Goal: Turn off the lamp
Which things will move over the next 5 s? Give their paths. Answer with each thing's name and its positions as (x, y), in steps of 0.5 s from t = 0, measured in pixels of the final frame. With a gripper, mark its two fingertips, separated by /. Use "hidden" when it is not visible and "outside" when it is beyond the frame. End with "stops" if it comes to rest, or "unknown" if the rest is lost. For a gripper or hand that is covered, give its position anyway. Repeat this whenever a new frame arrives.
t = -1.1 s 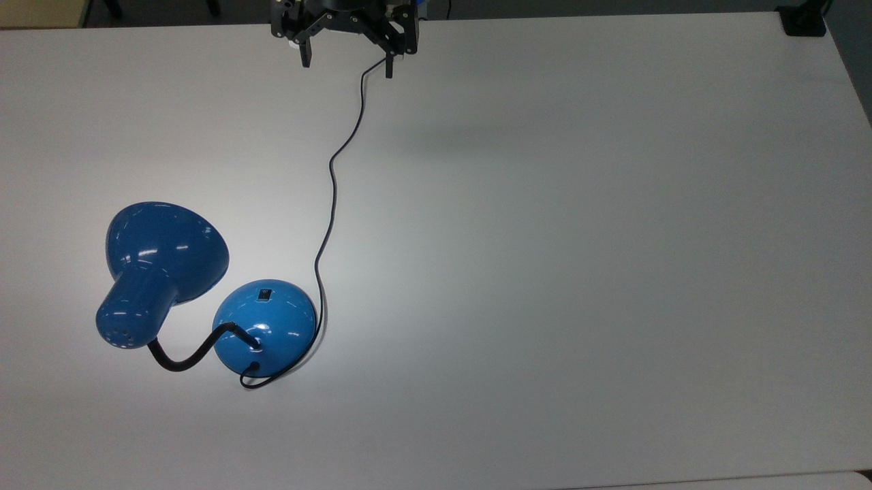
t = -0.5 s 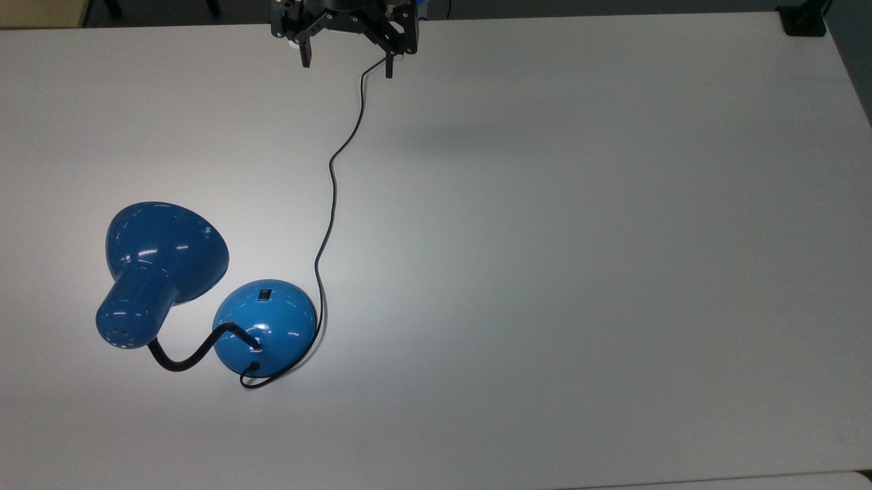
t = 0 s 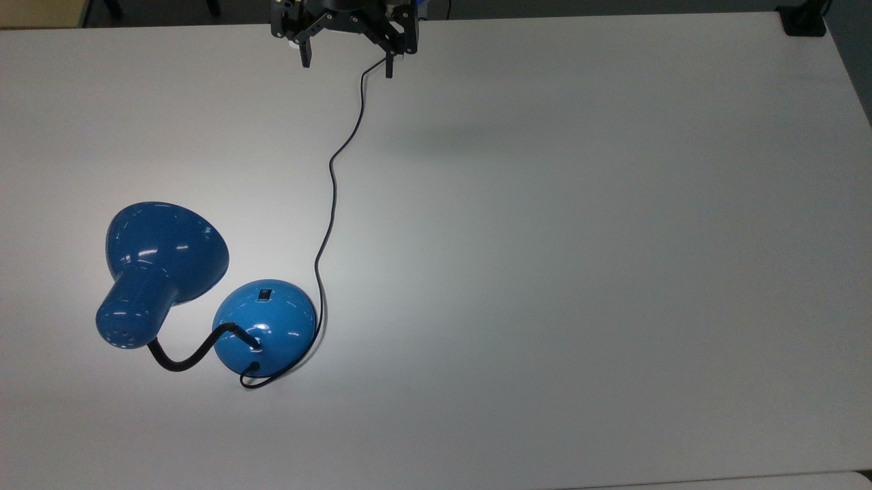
gripper: (311, 62)/(386, 72) (324, 70)/(374, 74) (349, 75)/(349, 75) (332, 79)/(332, 79) (277, 115)/(277, 116) (259, 166)/(259, 166) (260, 199)/(261, 200) (258, 241)/(258, 241) (259, 264)/(260, 264) (253, 278)/(254, 278) (257, 284)/(258, 284)

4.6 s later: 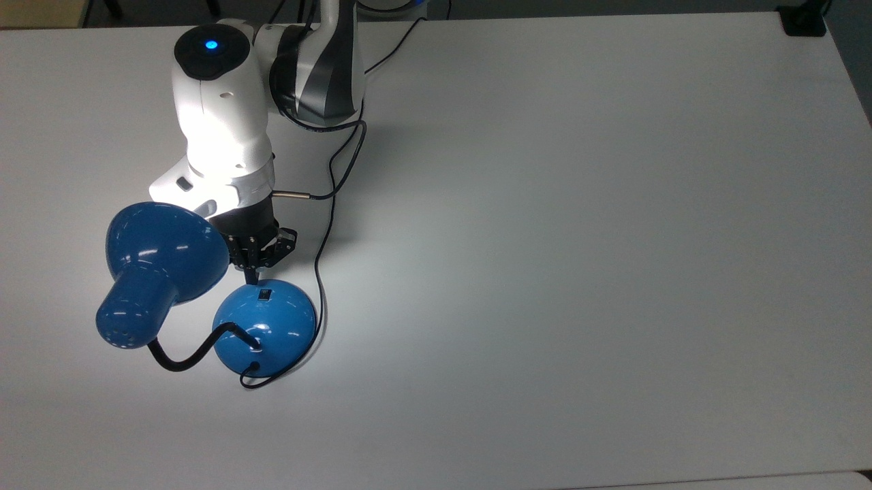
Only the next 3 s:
gripper: (254, 279)/(254, 279) (258, 284)/(258, 284) (259, 284)/(259, 284) (260, 285)/(260, 285) (268, 267)/(268, 267) (341, 180)/(343, 180) (359, 75)/(383, 77)

